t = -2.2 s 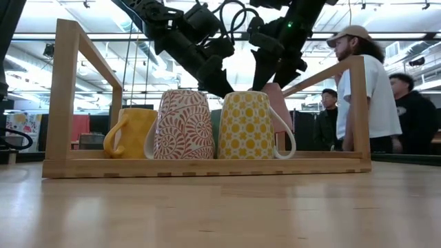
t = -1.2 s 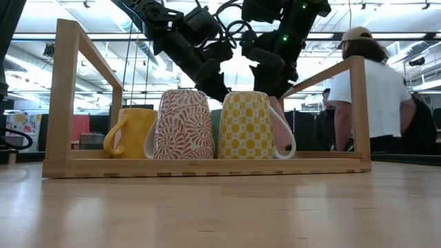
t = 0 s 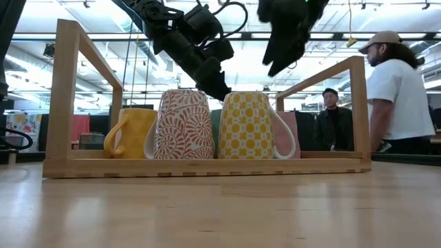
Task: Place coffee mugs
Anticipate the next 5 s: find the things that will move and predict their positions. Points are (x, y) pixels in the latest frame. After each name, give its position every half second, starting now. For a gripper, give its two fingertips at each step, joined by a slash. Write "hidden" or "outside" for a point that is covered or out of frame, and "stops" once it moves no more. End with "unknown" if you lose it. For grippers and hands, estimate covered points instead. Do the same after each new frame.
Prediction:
robot's left gripper: (236, 104)/(236, 104) (240, 100)/(240, 100) (246, 72)/(246, 71) (250, 63)/(249, 63) (250, 61)/(250, 60) (250, 61)/(250, 60) (250, 61)/(250, 60) (250, 61)/(250, 60) (250, 61)/(250, 60) (253, 57)/(253, 57) (265, 31)/(265, 31)
robot's right gripper: (263, 68)/(269, 78) outside/(300, 32) outside outside outside outside outside outside outside outside outside

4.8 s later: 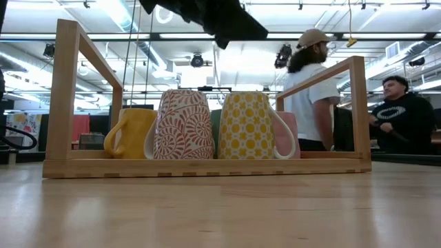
light blue mug: hidden (438, 132) (401, 110) (353, 82) (323, 77) (302, 85) (303, 99) (306, 112) (307, 121) (307, 125) (306, 127)
robot's left gripper: (265, 35)/(265, 35) (251, 43)/(251, 43) (249, 43)/(249, 43) (247, 47)/(247, 47) (241, 52)/(241, 52) stops
robot's right gripper: outside outside outside (396, 87)/(401, 89) (354, 81)/(359, 82) (321, 90)/(326, 90) (324, 107)/(328, 106) (327, 121)/(331, 120) (324, 121)/(329, 120) stops

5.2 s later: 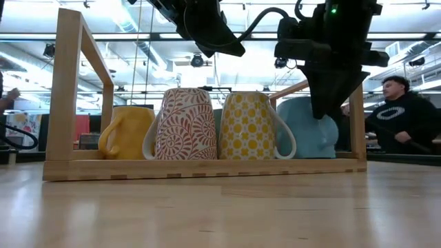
light blue mug: (306, 128) (304, 129) (297, 132) (295, 133) (295, 133) (295, 133) (293, 133) stops
red floral-patterned mug: (183, 125) (183, 125) (184, 125) (184, 125) (184, 125) (184, 125) (178, 127) (175, 129) stops
yellow dot-patterned mug: (251, 127) (251, 127) (250, 128) (250, 128) (250, 128) (250, 128) (242, 128) (234, 129) stops
plain yellow mug: (130, 134) (129, 134) (128, 134) (127, 134) (127, 134) (127, 134) (132, 134) (143, 136) stops
robot's left gripper: (241, 52)/(241, 52) (241, 51)/(241, 51) (241, 52)/(241, 52) (239, 34)/(239, 34) (165, 10)/(165, 10) outside (68, 51)/(68, 51) (75, 74)/(75, 74) outside outside outside
robot's right gripper: (320, 121)/(329, 120) (310, 119)/(323, 117) (298, 117)/(312, 115) (322, 113)/(332, 109) (331, 87)/(337, 85) (323, 84)/(328, 82) (320, 83)/(326, 82) (311, 81)/(317, 81) (304, 79)/(308, 78) (297, 75)/(300, 75) outside/(213, 5)

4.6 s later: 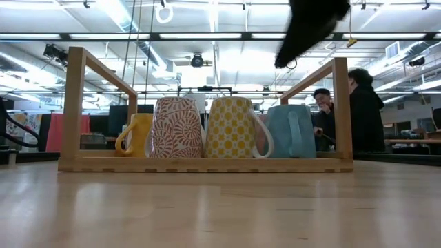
robot's right gripper: (283, 68)/(286, 69) outside outside outside outside outside outside outside (4, 67)/(38, 86) (22, 75)/(52, 91) (103, 9)/(115, 28)

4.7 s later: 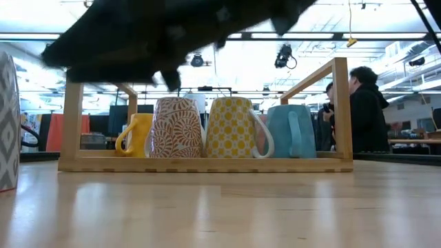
gray diamond-patterned mug: (6, 122) (6, 122) (6, 122) (6, 122) (8, 121) (14, 113) (28, 100) (79, 91) (119, 59) (131, 56) (125, 77)
robot's left gripper: outside outside outside outside outside outside outside (8, 84)/(8, 74) (80, 34)/(86, 25) (107, 42)/(116, 39) (114, 63)/(124, 62)
robot's right gripper: (42, 63)/(66, 79) outside outside outside outside outside outside outside outside outside outside

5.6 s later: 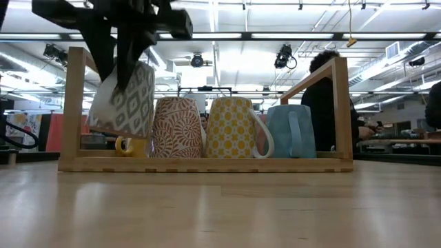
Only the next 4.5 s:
gray diamond-patterned mug: (122, 101) (128, 104) (134, 107) (136, 114) (132, 125) (130, 129) stops
red floral-patterned mug: (176, 129) (180, 129) (184, 129) stops
yellow dot-patterned mug: (234, 129) (237, 129) (240, 129) stops
robot's left gripper: (109, 88)/(119, 89) (115, 101)/(124, 103) (122, 101)/(130, 103) (124, 101)/(133, 103) (121, 101)/(137, 103) (128, 78)/(145, 78) outside outside outside outside

